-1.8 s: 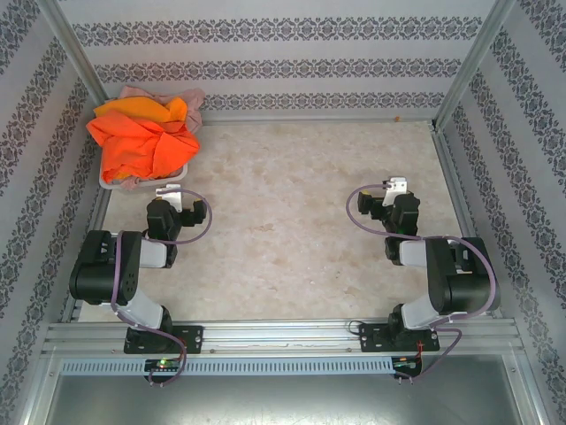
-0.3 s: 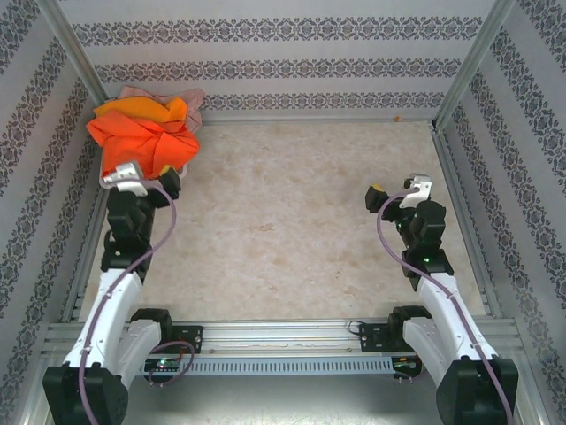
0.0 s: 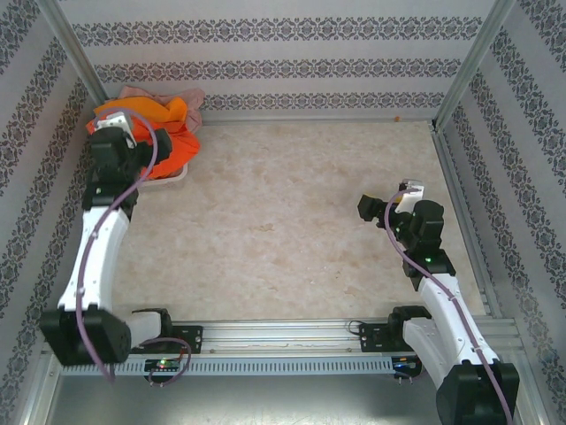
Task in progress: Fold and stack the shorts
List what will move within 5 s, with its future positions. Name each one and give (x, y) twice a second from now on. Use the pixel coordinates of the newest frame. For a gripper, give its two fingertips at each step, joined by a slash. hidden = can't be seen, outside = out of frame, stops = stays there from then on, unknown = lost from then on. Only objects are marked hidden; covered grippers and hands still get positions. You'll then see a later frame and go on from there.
red-orange shorts: (144, 144) (144, 146) (144, 148) (144, 147) (145, 143) (213, 164) (276, 216) (276, 213) (277, 211) (277, 210) (276, 206)
robot's left gripper: (125, 146)/(159, 134) (113, 168)/(140, 153) (97, 179)/(118, 160) (106, 163)/(110, 158) (103, 135)/(103, 135) (208, 69)/(208, 69) (307, 143)/(332, 155) (184, 183)/(215, 177) (182, 211)/(208, 199) (211, 194)/(215, 192) (178, 126)/(179, 125)
robot's right gripper: (364, 195)/(392, 198) (358, 198)/(383, 202) (355, 198)/(379, 203) (355, 197)/(379, 202) (356, 197)/(380, 202) (358, 195)/(382, 199) (377, 194)/(406, 203) (368, 198)/(396, 205) (361, 200)/(387, 206) (357, 201)/(382, 208) (345, 205)/(370, 210)

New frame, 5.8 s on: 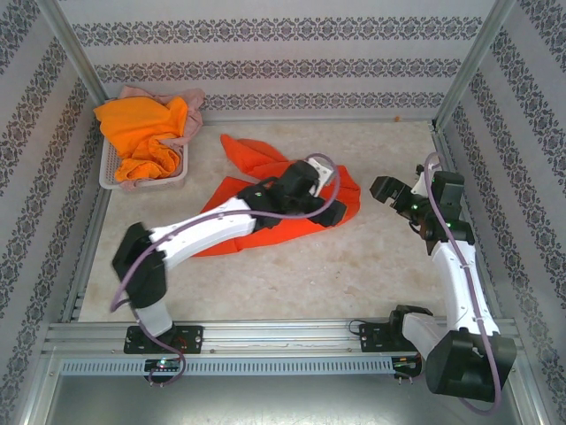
red-orange shorts: (275, 200) (275, 200) (275, 200) (275, 200) (272, 197) (275, 204) (282, 219) (282, 219) (282, 217) (281, 185) (276, 120)
robot's left gripper: (312, 190)/(339, 206) (222, 201)/(251, 202) (195, 229)/(221, 220) (191, 237)/(216, 225) (184, 239)/(205, 223) (187, 239)/(206, 223) (182, 251)/(198, 235) (187, 269)/(199, 256) (196, 257)/(199, 254) (200, 197)/(200, 197) (169, 25)/(170, 25)
robot's right gripper: (374, 184)/(396, 197) (332, 181)/(360, 184) (304, 179)/(328, 178) (306, 179)/(324, 182) (318, 177)/(318, 177) (347, 213)/(347, 213) (361, 244)/(361, 244) (361, 245)/(361, 245) (361, 244)/(362, 244) (364, 200)/(364, 200) (347, 38)/(347, 38)

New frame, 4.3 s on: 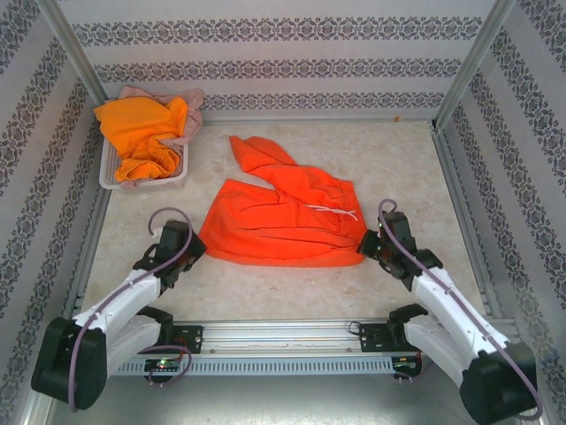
red-orange shorts: (282, 215) (279, 141) (272, 88) (301, 172) (303, 185) (304, 180) (306, 177) (309, 177) (305, 179) (296, 182) (280, 193)
robot's left gripper: (198, 243)/(199, 243) (190, 85)/(190, 85) (145, 52)/(145, 52) (214, 213)/(214, 213) (198, 191)/(198, 190) (227, 127)/(227, 127) (251, 94)/(253, 94) (221, 122)/(252, 118) (250, 163)/(273, 153) (241, 184)/(263, 174) (214, 222)/(237, 210)
robot's right gripper: (366, 240)/(366, 240) (344, 84)/(344, 84) (393, 61)/(394, 61) (396, 195)/(396, 195) (392, 216)/(392, 216) (398, 203)/(398, 203) (399, 187)/(404, 192) (389, 168)/(405, 189) (342, 200)/(362, 216) (343, 204)/(364, 219) (345, 214)/(368, 228)

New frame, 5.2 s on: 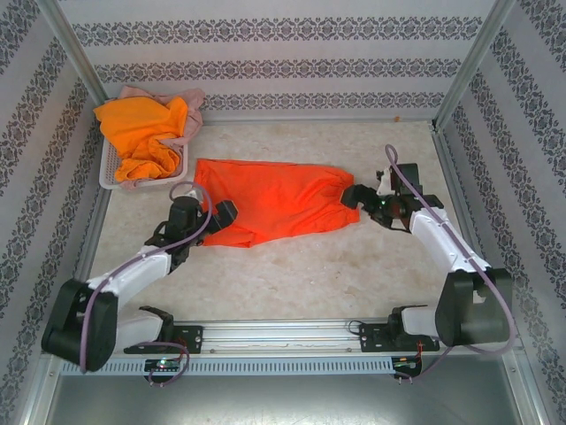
red-orange shorts: (270, 201) (269, 201) (267, 202) (266, 203) (266, 204) (266, 204) (261, 206) (248, 213) stops
robot's left gripper: (209, 220)/(232, 208) (215, 219)/(237, 206) (206, 232)/(227, 218) (198, 220)/(220, 208) (272, 175)/(290, 176) (335, 181)/(338, 182) (323, 209)/(325, 209) (310, 224)/(311, 224) stops
robot's right gripper: (344, 200)/(367, 213) (303, 169)/(325, 181) (312, 168)/(331, 182) (313, 169)/(334, 184) (346, 196)/(372, 204) (367, 197)/(391, 209) (359, 201)/(377, 213) (330, 226)/(344, 234) (328, 226)/(338, 233) (326, 226)/(334, 231) (326, 224)/(326, 224)

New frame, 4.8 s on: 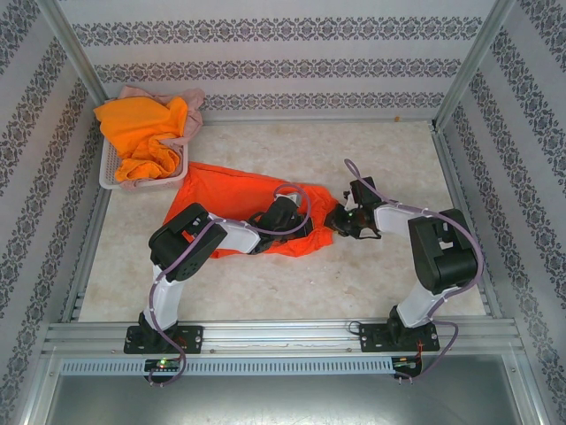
red-orange shorts: (247, 213) (251, 212) (308, 202) (339, 196) (328, 199) (314, 203) (308, 205) (309, 204) (311, 203) (294, 212) (277, 220)
robot's left gripper: (310, 224)/(311, 224) (295, 216)/(306, 215) (242, 207)/(269, 206) (234, 215)/(262, 213) (234, 220)/(262, 218) (233, 224)/(261, 221) (242, 207)/(269, 203) (271, 206)/(291, 197) (285, 202)/(288, 200) (285, 181)/(285, 181) (236, 240)/(236, 240)
robot's right gripper: (325, 225)/(328, 227) (336, 221)/(336, 221) (392, 192)/(393, 192) (401, 160)/(402, 160) (369, 157)/(370, 157) (290, 171)/(307, 170) (298, 149)/(317, 162) (322, 189)/(341, 204) (328, 192)/(347, 208) (329, 194)/(348, 210) (314, 207)/(334, 220)

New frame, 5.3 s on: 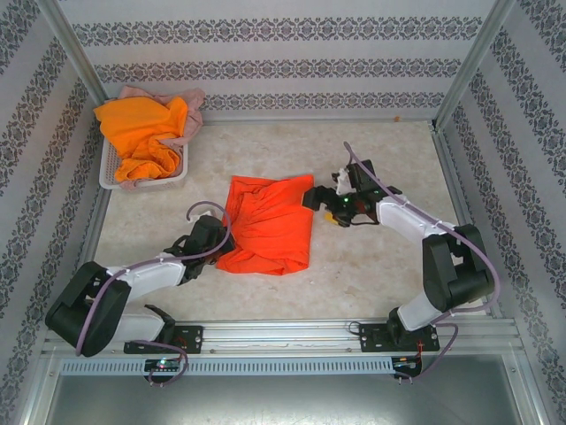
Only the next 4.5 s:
red-orange shorts: (267, 226) (267, 226) (266, 226) (267, 226) (266, 223) (258, 225) (252, 232) stops
robot's left gripper: (229, 236)/(229, 236) (215, 199)/(230, 191) (239, 198)/(254, 194) (239, 202)/(255, 198) (251, 195)/(251, 195) (239, 182)/(240, 182) (215, 212)/(219, 211) (209, 195)/(224, 188) (221, 242)/(234, 232) (220, 241)/(233, 231)
robot's right gripper: (303, 205)/(323, 217) (269, 196)/(290, 204) (265, 233)/(288, 242) (266, 236)/(288, 244) (278, 232)/(300, 241) (284, 227)/(306, 236) (287, 237)/(309, 246) (270, 203)/(291, 211) (264, 196)/(286, 204) (280, 216)/(294, 219)

